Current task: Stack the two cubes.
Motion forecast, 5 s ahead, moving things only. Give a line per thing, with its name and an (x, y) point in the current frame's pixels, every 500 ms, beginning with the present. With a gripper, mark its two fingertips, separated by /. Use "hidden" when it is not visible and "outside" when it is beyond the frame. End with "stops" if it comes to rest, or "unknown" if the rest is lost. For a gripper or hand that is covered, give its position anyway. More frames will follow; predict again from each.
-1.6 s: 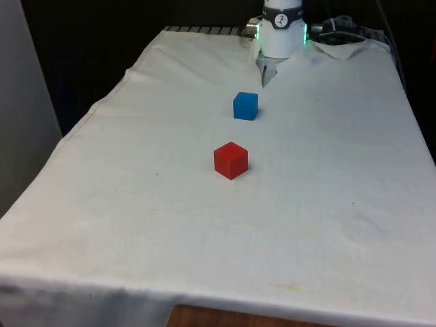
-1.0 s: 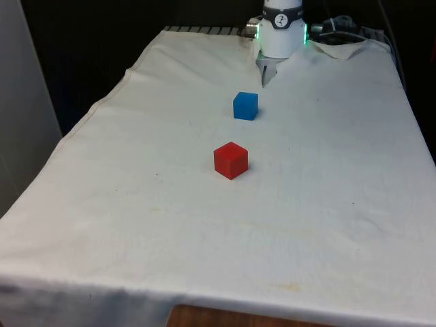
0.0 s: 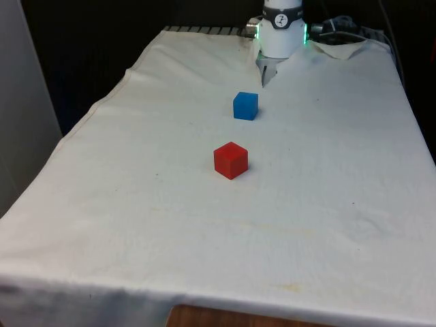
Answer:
black two-finger gripper: outside outside outside (240, 45)/(281, 46) (236, 56)/(276, 58) (231, 67)/(270, 70) (227, 76)/(265, 79) (224, 82)/(261, 85) (221, 88)/(258, 92) (222, 91)/(259, 95) (227, 93)/(263, 96)

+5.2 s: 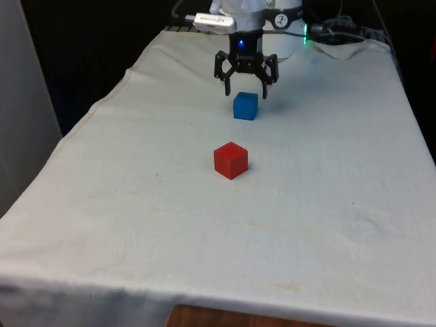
blue cube: (245, 106) (245, 106) (245, 106) (244, 106) (244, 98) (246, 84) (244, 82) (242, 88) (240, 93) (242, 109) (241, 123)
black two-finger gripper: (228, 95)/(264, 98) (227, 100)/(264, 104) (227, 104)/(262, 109) (230, 107)/(257, 110) (232, 101)/(256, 104) (233, 88)/(258, 91) (232, 86)/(258, 89) (229, 92)/(255, 94) (225, 97)/(253, 99) (227, 113)/(256, 115) (227, 128)/(256, 130)

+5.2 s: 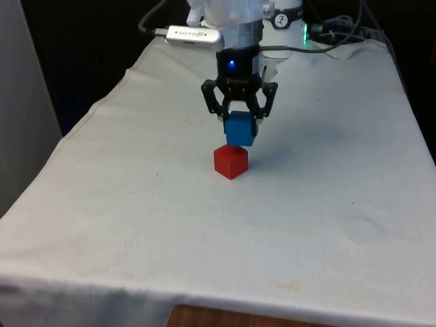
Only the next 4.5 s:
blue cube: (240, 128) (234, 132) (228, 136) (226, 138) (227, 138) stops
black two-finger gripper: (225, 133)/(255, 136) (220, 136)/(249, 139) (214, 140)/(243, 143) (212, 141)/(241, 144) (211, 140)/(244, 144) (205, 133)/(251, 138) (205, 123)/(251, 127) (205, 112)/(252, 116) (211, 91)/(261, 94) (223, 73)/(275, 75)

